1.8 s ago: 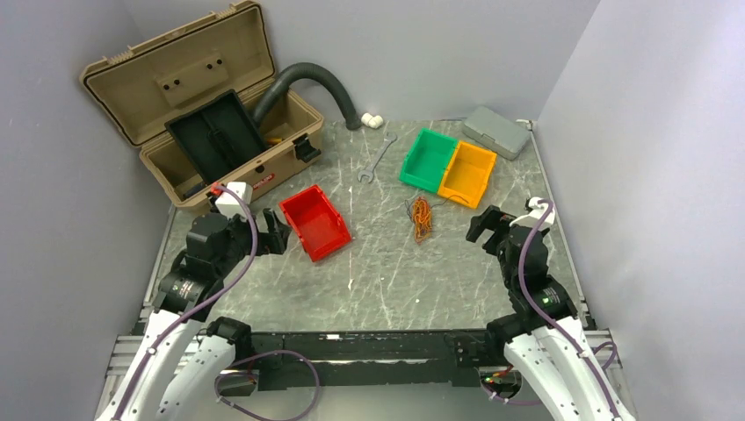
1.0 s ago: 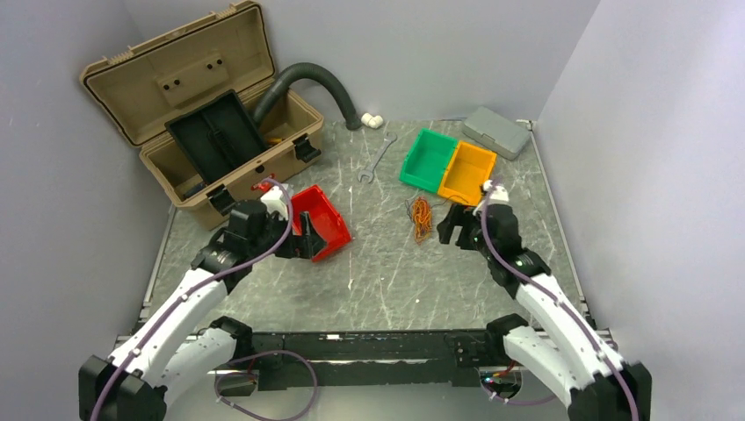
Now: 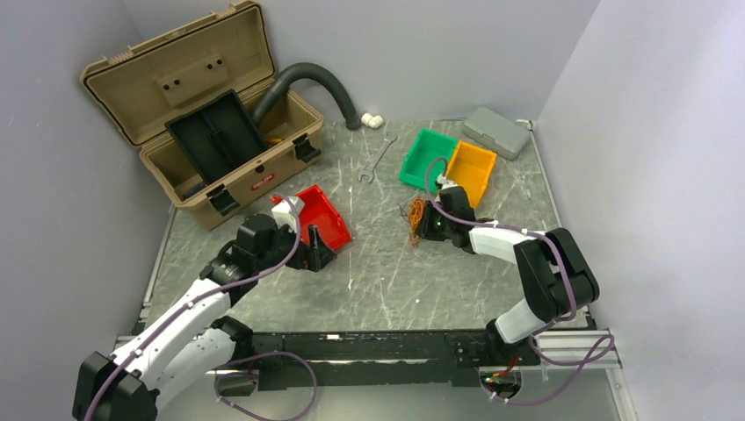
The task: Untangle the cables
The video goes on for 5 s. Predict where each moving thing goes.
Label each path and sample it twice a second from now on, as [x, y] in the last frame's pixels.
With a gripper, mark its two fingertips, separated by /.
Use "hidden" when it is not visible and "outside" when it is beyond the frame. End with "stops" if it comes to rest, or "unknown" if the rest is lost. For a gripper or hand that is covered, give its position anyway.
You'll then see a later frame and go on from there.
orange cable: [416, 219] [389, 252] [391, 252] [392, 253] [391, 253] [392, 251] [408, 242] [409, 242] [407, 246] [404, 249] [402, 252]
orange and yellow cable bundle: [416, 221] [389, 254] [391, 255] [392, 256] [390, 255] [392, 253] [411, 245] [413, 246] [410, 249] [407, 252] [403, 256]
purple cable: [410, 215] [382, 252] [385, 250] [388, 250] [388, 250] [391, 250] [410, 249] [412, 252] [409, 257] [403, 261] [394, 264]
robot's left gripper: [311, 248]/[336, 254] [338, 242]/[361, 251] [354, 237]/[375, 247] [367, 234]/[388, 243] [374, 241]/[392, 246] [386, 246]/[386, 246] [383, 246]/[383, 246] [377, 245]/[377, 245] [383, 246]/[383, 246] [388, 246]/[388, 246] [378, 244]/[393, 254]
robot's right gripper: [415, 231]/[420, 231] [391, 252]/[411, 252] [407, 241]/[435, 244] [409, 246]/[431, 247] [395, 258]/[404, 257] [399, 254]/[399, 254] [446, 242]/[446, 242] [457, 247]/[457, 247] [446, 250]/[446, 250] [413, 251]/[429, 250] [409, 260]/[417, 259]

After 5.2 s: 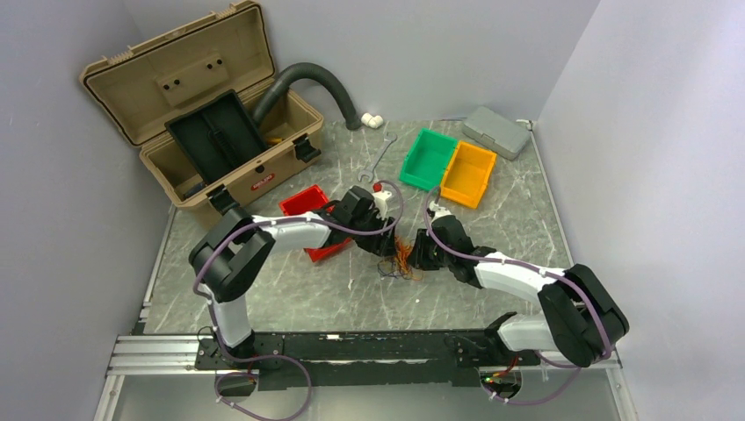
orange cable: [402, 254] [402, 246] [404, 246] [398, 257] [399, 257] [413, 249] [420, 245] [423, 243] [429, 240] [421, 243] [408, 245]
orange and yellow cable bundle: [403, 257] [403, 249] [407, 248] [400, 262] [401, 261] [415, 254] [422, 250] [425, 248] [431, 244] [424, 249] [410, 252]
purple cable: [393, 265] [390, 257] [394, 257] [383, 265] [385, 265] [399, 259] [407, 257] [409, 254] [413, 248] [410, 254] [388, 262]
robot's left gripper: [383, 247]/[396, 254] [387, 248]/[387, 248] [381, 248]/[381, 248] [380, 253]/[380, 253] [381, 252]/[381, 252] [379, 247]/[379, 247] [383, 246]/[383, 246] [380, 245]/[380, 245] [369, 238]/[369, 238] [367, 236]/[383, 250] [390, 237]/[402, 250]
robot's right gripper: [407, 259]/[412, 259] [435, 250]/[435, 250] [448, 247]/[459, 252] [412, 243]/[431, 244] [394, 249]/[398, 249] [431, 241]/[431, 241] [441, 238]/[441, 238] [436, 236]/[436, 236] [457, 238]/[457, 238] [435, 239]/[435, 239] [415, 239]/[415, 239]

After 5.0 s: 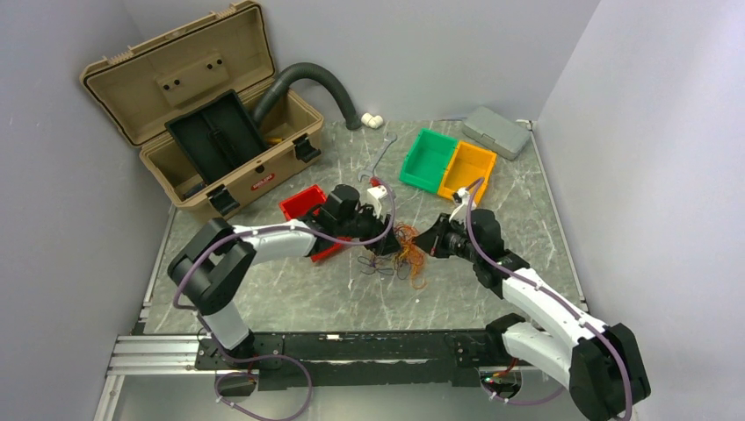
orange cable: [406, 245] [408, 248] [401, 247] [397, 247] [394, 243] [398, 238] [404, 235] [395, 233] [391, 234] [393, 238] [388, 240]
orange and yellow cable bundle: [409, 252] [410, 254] [404, 253] [401, 252] [402, 249] [413, 243] [426, 241] [423, 240] [421, 242] [411, 243] [406, 246]
purple cable: [385, 263] [387, 265] [380, 268] [377, 268] [381, 264] [396, 256] [409, 253] [405, 250] [406, 253] [406, 261] [401, 264]
robot's left gripper: [393, 239]/[402, 249] [395, 244]/[395, 244] [386, 245]/[386, 245] [386, 246]/[386, 246] [385, 246]/[385, 246] [370, 236]/[370, 236] [368, 235]/[368, 235] [354, 228]/[354, 228] [357, 231]/[358, 231] [359, 230]/[375, 243] [362, 226]/[380, 239]
robot's right gripper: [413, 240]/[414, 240] [432, 242]/[432, 242] [416, 241]/[434, 245] [395, 252]/[409, 252] [399, 261]/[399, 261] [464, 243]/[464, 243] [483, 248]/[483, 248] [506, 247]/[507, 247] [485, 242]/[490, 246] [437, 241]/[460, 248] [404, 245]/[421, 242]

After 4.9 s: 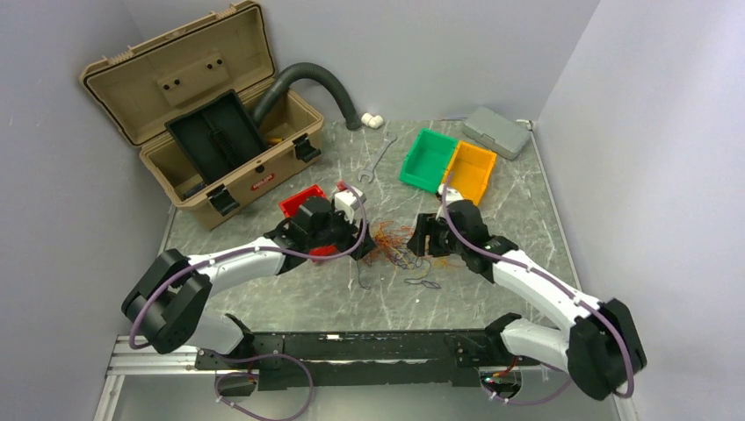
orange cable: [389, 240] [383, 243] [389, 235] [398, 225] [398, 241] [398, 246] [399, 247] [396, 242] [385, 225] [373, 210] [362, 200]
orange and yellow cable bundle: [407, 245] [397, 248] [410, 245] [434, 241] [434, 255] [430, 257] [429, 258] [431, 256] [441, 248] stops
purple cable: [403, 264] [395, 266] [406, 261] [427, 256] [432, 268] [431, 272] [431, 273] [435, 274] [453, 275] [461, 276] [459, 278]
robot's left gripper: [359, 230]/[377, 245] [373, 223]/[390, 234] [388, 229]/[388, 229] [364, 201]/[364, 201] [371, 218]/[373, 219] [355, 216]/[373, 224] [362, 225]/[377, 230] [369, 227]/[369, 227] [309, 194]/[309, 194] [317, 183]/[317, 183] [323, 183]/[323, 183]
robot's right gripper: [408, 244]/[428, 242] [394, 252]/[413, 248] [424, 254]/[424, 254] [511, 246]/[511, 246] [450, 239]/[468, 243] [418, 236]/[436, 236] [402, 247]/[420, 246] [398, 243]/[413, 243] [457, 241]/[469, 249] [444, 231]/[468, 239] [383, 236]/[403, 225]

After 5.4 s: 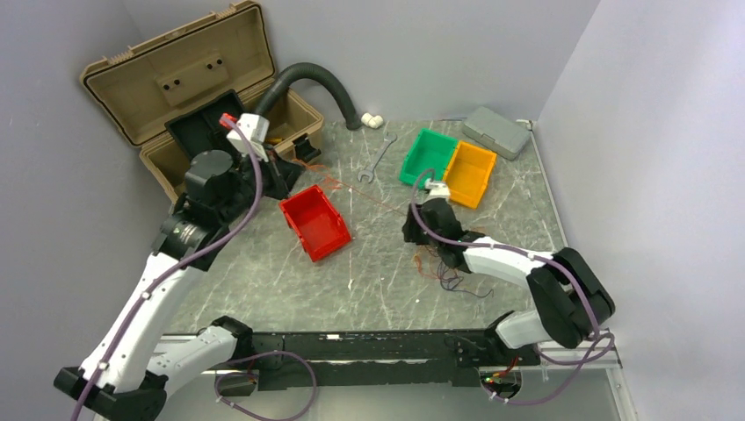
orange cable: [353, 192] [309, 190] [267, 186] [292, 180] [304, 161] [352, 139] [405, 98] [423, 105] [427, 121] [428, 159] [428, 162]
robot's left gripper: [302, 165]/[302, 165] [230, 162]/[230, 162] [254, 166]/[254, 166] [278, 163]/[278, 163] [276, 132]/[276, 132] [332, 103]/[332, 103] [391, 60]/[391, 60] [410, 61]/[410, 61] [414, 84]/[414, 84] [422, 129]/[422, 129] [407, 134]/[429, 142]
robot's right gripper: [404, 228]/[418, 228] [450, 228]/[463, 235] [431, 222]/[453, 226] [398, 219]/[418, 212] [398, 211]/[420, 203] [432, 199]/[458, 200] [445, 197]/[472, 202] [453, 196]/[480, 202] [452, 197]/[479, 203] [453, 196]/[480, 203] [450, 204]/[480, 212]

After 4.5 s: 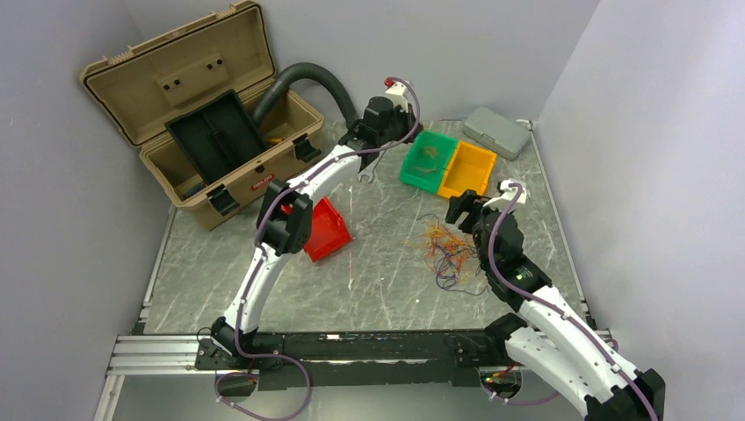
orange and yellow cable bundle: [443, 245] [444, 247] [443, 249] [436, 254] [429, 260] [411, 260] [396, 256] stops
purple cable: [452, 269] [452, 269] [450, 269] [444, 271] [438, 272] [422, 270] [406, 265] stops
robot's left gripper: [422, 128]/[422, 128] [408, 133]/[430, 140] [397, 118]/[422, 127] [337, 179]/[365, 186] [319, 225]/[344, 235] [323, 223]/[348, 234] [349, 236]/[372, 250] [367, 246]/[389, 261] [371, 248]/[393, 263] [369, 241]/[392, 255] [366, 240]/[390, 254]
robot's right gripper: [453, 196]/[480, 203] [451, 203]/[481, 211] [440, 213]/[469, 220] [424, 201]/[451, 206] [430, 244]/[456, 248] [372, 255]/[395, 250] [414, 226]/[442, 227] [441, 244]/[466, 250] [437, 251]/[456, 255] [427, 246]/[445, 248] [425, 237]/[425, 237]

